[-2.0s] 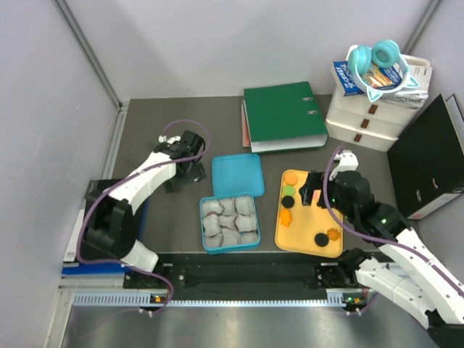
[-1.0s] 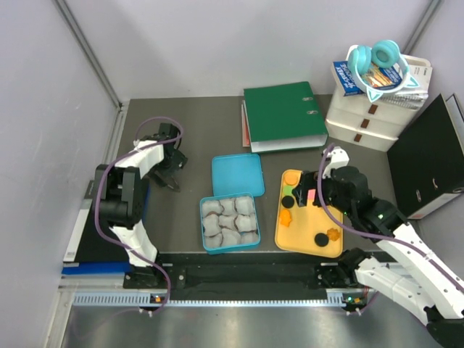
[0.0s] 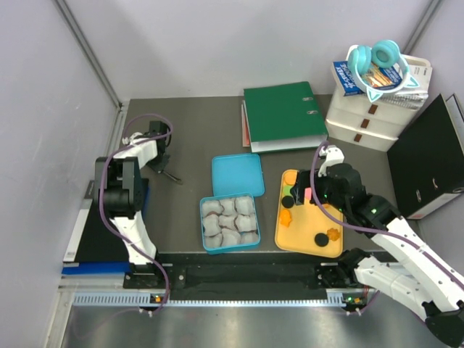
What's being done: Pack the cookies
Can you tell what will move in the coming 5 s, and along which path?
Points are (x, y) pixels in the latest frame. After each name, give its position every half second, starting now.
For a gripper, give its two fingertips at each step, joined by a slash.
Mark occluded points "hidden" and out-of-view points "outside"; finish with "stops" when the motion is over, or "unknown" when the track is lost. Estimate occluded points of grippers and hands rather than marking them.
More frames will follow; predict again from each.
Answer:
metal tongs: (164, 173) (175, 175) (221, 167) (249, 192) (256, 205) (261, 209) (264, 206) (277, 204) (297, 224) (302, 235) (299, 242)
robot's left gripper: (159, 171)/(160, 171) (173, 171)/(173, 171) (224, 162)/(224, 162) (261, 200)/(261, 200) (257, 206)/(259, 207) (261, 202)/(266, 206) (265, 200)/(270, 204) (273, 201)/(280, 207) (293, 224)/(300, 233) (285, 229)/(292, 239) (288, 234)/(297, 246)
robot's right gripper: (292, 190)/(317, 185) (290, 187)/(316, 183) (290, 187)/(315, 182) (296, 181)/(322, 177) (320, 168)/(349, 168) (326, 172)/(356, 173) (327, 172)/(358, 173) (329, 172)/(360, 172) (334, 169)/(366, 170) (342, 163)/(375, 167) (348, 160)/(381, 166)

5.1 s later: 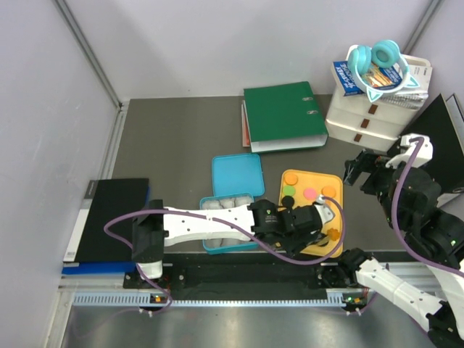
metal tongs: (299, 244) (295, 247) (293, 244) (289, 232) (259, 223) (228, 220) (226, 224) (225, 225) (225, 224) (223, 223) (220, 224)
robot's left gripper: (289, 235)/(298, 248) (289, 242)/(297, 254) (287, 241)/(293, 250) (279, 222)/(286, 230) (233, 192)/(243, 196) (211, 206)/(221, 208) (214, 217)/(224, 219) (212, 221)/(222, 223) stops
robot's right gripper: (348, 160)/(381, 166) (348, 162)/(381, 168) (348, 163)/(381, 168) (346, 161)/(379, 166) (341, 164)/(373, 168) (334, 167)/(365, 172) (327, 171)/(357, 174) (325, 171)/(355, 174) stops

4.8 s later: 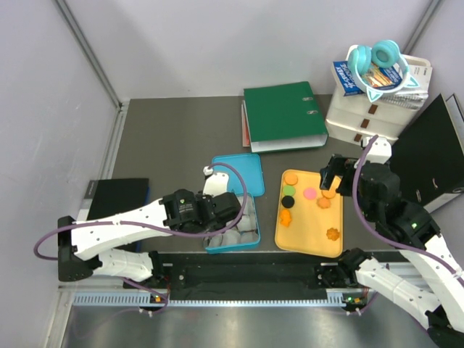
metal tongs: (220, 223) (220, 225) (220, 224) (237, 210) (273, 209) (275, 218) (276, 220) (278, 218) (278, 209) (255, 204) (233, 212)
robot's left gripper: (210, 219)/(221, 221) (210, 220)/(222, 223) (209, 221)/(223, 223) (220, 206)/(233, 209) (263, 213)/(275, 221) (269, 216)/(280, 225) (267, 218)/(278, 226) (269, 217)/(278, 224) (271, 211)/(279, 216) (237, 199)/(247, 203) (220, 210)/(230, 214)

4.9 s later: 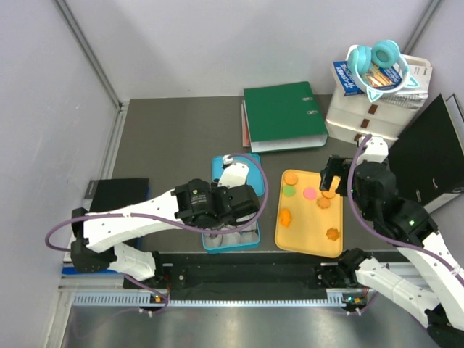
metal tongs: (233, 210) (233, 220) (238, 221) (238, 219) (252, 199) (298, 209) (304, 204) (308, 207) (310, 207) (308, 209) (307, 211)
robot's left gripper: (220, 207)/(230, 211) (221, 217)/(231, 220) (227, 217)/(238, 222) (225, 215)/(238, 220) (238, 199)/(251, 204) (285, 208)/(295, 216) (292, 203)/(303, 210) (301, 205)/(312, 213) (303, 205)/(314, 213) (300, 204)/(310, 211) (297, 209)/(307, 216)
robot's right gripper: (322, 171)/(353, 173) (321, 171)/(352, 172) (321, 171)/(352, 172) (321, 171)/(352, 172) (322, 171)/(353, 172) (330, 173)/(361, 176) (337, 167)/(369, 172) (341, 164)/(374, 169) (359, 174)/(393, 182) (373, 188)/(406, 200) (377, 185)/(411, 198)

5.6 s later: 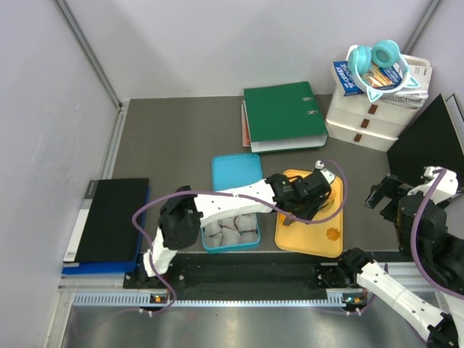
metal tongs: (309, 211) (303, 204) (272, 190) (234, 204) (226, 227) (227, 235) (231, 236) (231, 235) (267, 209) (302, 200) (316, 196)
orange flower-shaped cookie: (325, 203) hidden (282, 162) (252, 183) hidden hidden hidden hidden (244, 224) stops
robot's left gripper: (299, 209)/(309, 217) (296, 211)/(304, 217) (265, 185)/(274, 190) (217, 207)/(227, 211) (217, 227)/(227, 231) (216, 235)/(225, 239) (223, 234)/(233, 239) (221, 231)/(234, 237) (252, 203)/(266, 211) (292, 200)/(303, 209) (307, 195)/(318, 205)
robot's right gripper: (375, 185)/(408, 198) (373, 183)/(406, 195) (362, 177)/(395, 187) (343, 172)/(375, 179) (336, 171)/(367, 177) (336, 171)/(367, 177) (335, 172)/(366, 178) (335, 172)/(366, 178) (337, 172)/(368, 178) (357, 169)/(390, 178) (365, 171)/(399, 180)

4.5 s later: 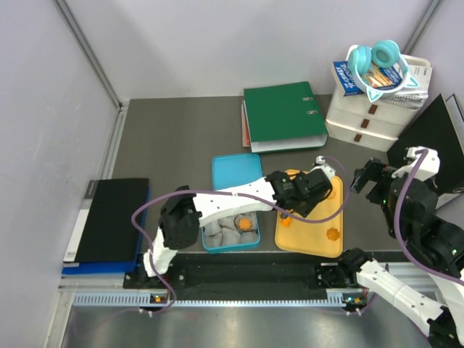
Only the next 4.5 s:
metal tongs: (304, 199) (316, 196) (312, 201) (309, 204) (291, 188) (245, 182) (213, 199) (212, 221) (212, 231) (212, 233)
orange round cookie: (328, 192) hidden (328, 192) hidden hidden (246, 159) (232, 178) (227, 199) (225, 210) hidden
robot's left gripper: (294, 199)/(305, 208) (307, 196)/(318, 205) (303, 199)/(313, 208) (301, 203)/(308, 209) (285, 185)/(292, 191) (233, 182)/(243, 187) (208, 204)/(219, 208) (203, 223)/(213, 224) (201, 233)/(211, 235) (201, 235)/(211, 236)
robot's right gripper: (358, 169)/(391, 178) (365, 171)/(399, 180) (366, 172)/(401, 181) (366, 172)/(401, 181) (366, 171)/(401, 180) (349, 173)/(382, 180) (326, 168)/(358, 172) (319, 166)/(350, 170) stops

